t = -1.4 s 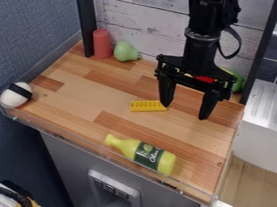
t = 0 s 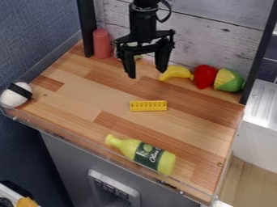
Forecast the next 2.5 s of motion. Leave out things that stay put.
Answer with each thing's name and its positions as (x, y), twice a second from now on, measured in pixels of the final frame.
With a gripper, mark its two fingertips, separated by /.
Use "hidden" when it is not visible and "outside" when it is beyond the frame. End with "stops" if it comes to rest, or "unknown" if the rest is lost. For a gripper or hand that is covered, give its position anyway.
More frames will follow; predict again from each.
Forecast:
black robot gripper: (132, 78)/(161, 72) (139, 82)/(169, 81) (143, 94)/(173, 92) (150, 96)/(168, 92) (158, 90)/(162, 89) (155, 87)/(160, 87)

